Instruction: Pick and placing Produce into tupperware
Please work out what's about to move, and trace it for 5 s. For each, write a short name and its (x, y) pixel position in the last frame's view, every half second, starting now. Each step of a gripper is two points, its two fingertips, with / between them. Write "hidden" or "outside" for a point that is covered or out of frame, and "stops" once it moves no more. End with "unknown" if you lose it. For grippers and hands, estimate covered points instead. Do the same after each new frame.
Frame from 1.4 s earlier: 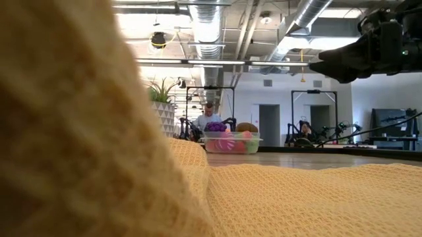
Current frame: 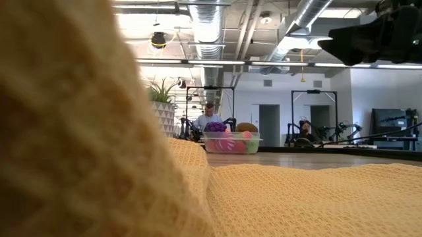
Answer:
robot's left gripper: (113, 47)/(103, 46) (113, 49)/(103, 48) (113, 50)/(103, 49) (113, 50)/(103, 49) (113, 51)/(103, 49) (113, 50)/(103, 49) (113, 50)/(103, 48) (113, 50)/(103, 48) (110, 41)/(97, 38) (113, 54)/(103, 51) (113, 55)/(103, 52)
robot's right gripper: (329, 35)/(317, 45) (341, 18)/(329, 30) (338, 44)/(324, 54) (339, 52)/(323, 63) (352, 50)/(327, 65) (371, 30)/(334, 46) (349, 41)/(326, 59) (357, 43)/(328, 63) (361, 43)/(330, 62) stops

